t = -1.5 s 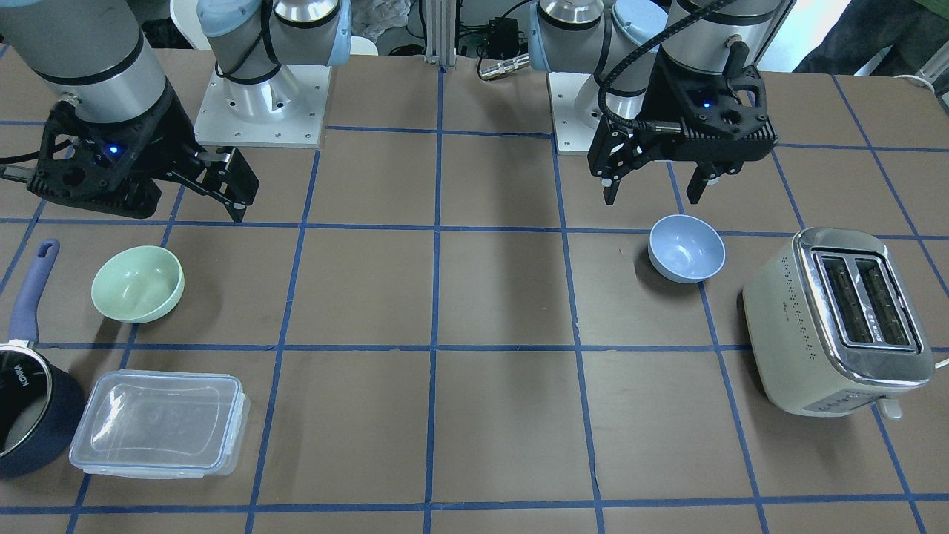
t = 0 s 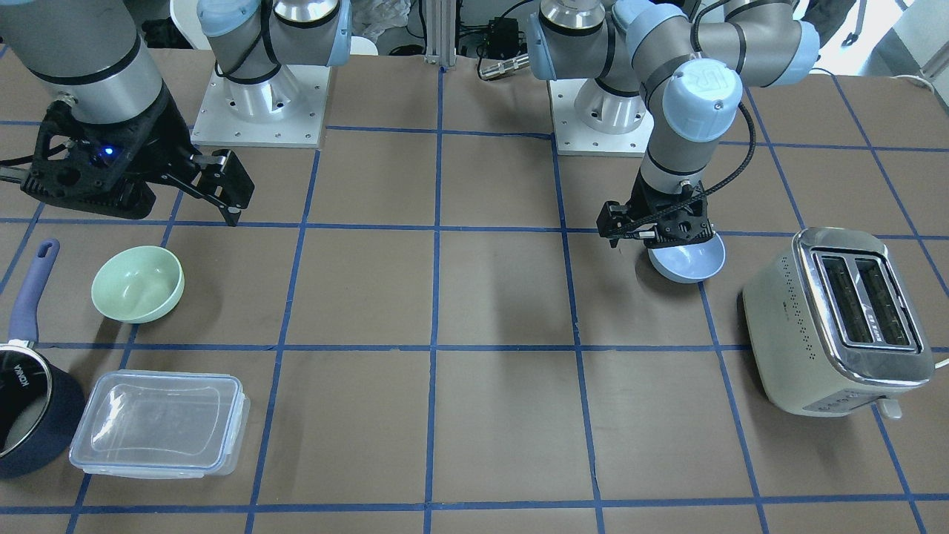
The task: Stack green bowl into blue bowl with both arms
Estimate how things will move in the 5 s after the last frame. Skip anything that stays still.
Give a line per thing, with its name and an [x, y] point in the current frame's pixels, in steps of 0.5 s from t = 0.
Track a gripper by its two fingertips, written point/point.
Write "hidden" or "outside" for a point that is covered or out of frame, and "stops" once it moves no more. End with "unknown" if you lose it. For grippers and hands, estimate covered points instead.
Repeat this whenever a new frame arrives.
blue bowl: [687, 248] [684, 247] [681, 247] [644, 251] [569, 261] [522, 279] [483, 300] [445, 320] [433, 326] stops
robot's left gripper: [666, 238]/[613, 245] [667, 238]/[619, 246] [654, 247]/[625, 251] [633, 257]/[631, 258] [539, 265]/[536, 266] [446, 299]/[443, 299] [410, 328]/[405, 329] [410, 329]/[384, 334] [477, 306]/[412, 312] [633, 235]/[561, 233] [713, 191]/[638, 185]

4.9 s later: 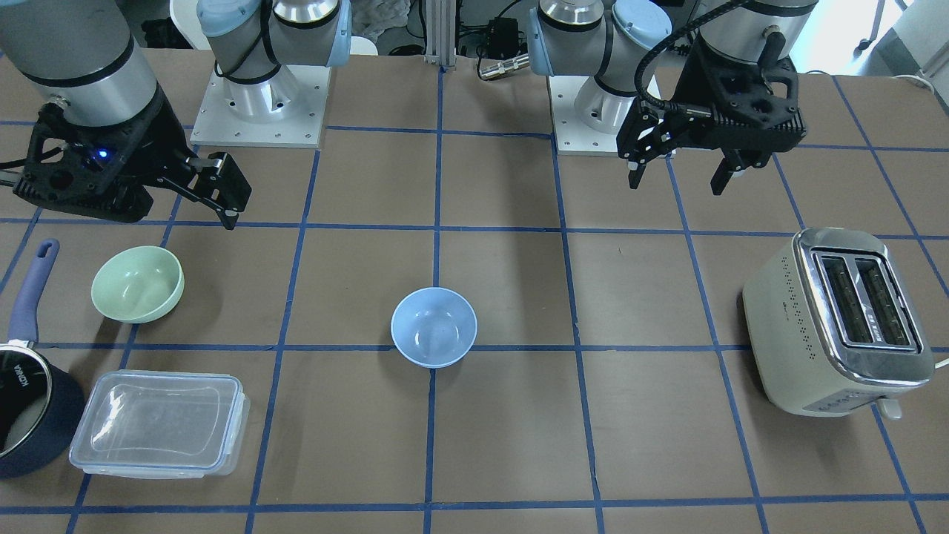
robot's right gripper: [231, 222]/[152, 209] [231, 222]/[152, 209] [231, 222]/[152, 209] [230, 222]/[152, 208] [231, 223]/[152, 209] [230, 224]/[151, 211] [234, 226]/[156, 212] [206, 230]/[128, 218] [103, 244]/[36, 232] [123, 267]/[69, 254] [143, 264]/[93, 251]

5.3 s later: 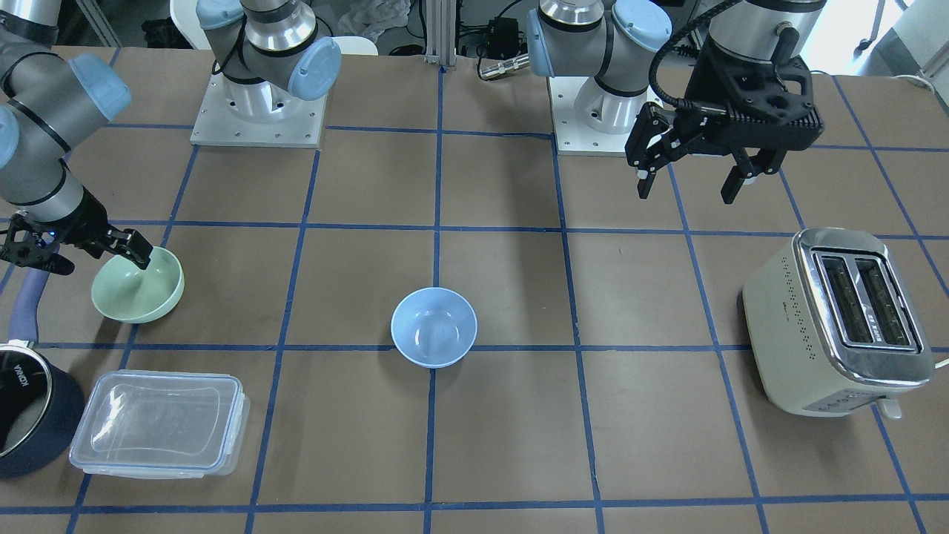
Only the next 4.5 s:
green bowl: [138, 283] [148, 285] [162, 286] [270, 288] [367, 296] [418, 306] [428, 317] stops
robot's right gripper: [144, 264]/[99, 253] [125, 267]/[116, 265] [124, 279]/[122, 278] [213, 289]/[210, 289] [338, 283]/[336, 283] [391, 306]/[388, 306] [393, 311]/[381, 310] [361, 301]/[308, 292] [290, 224]/[215, 217] [248, 193]/[170, 186]

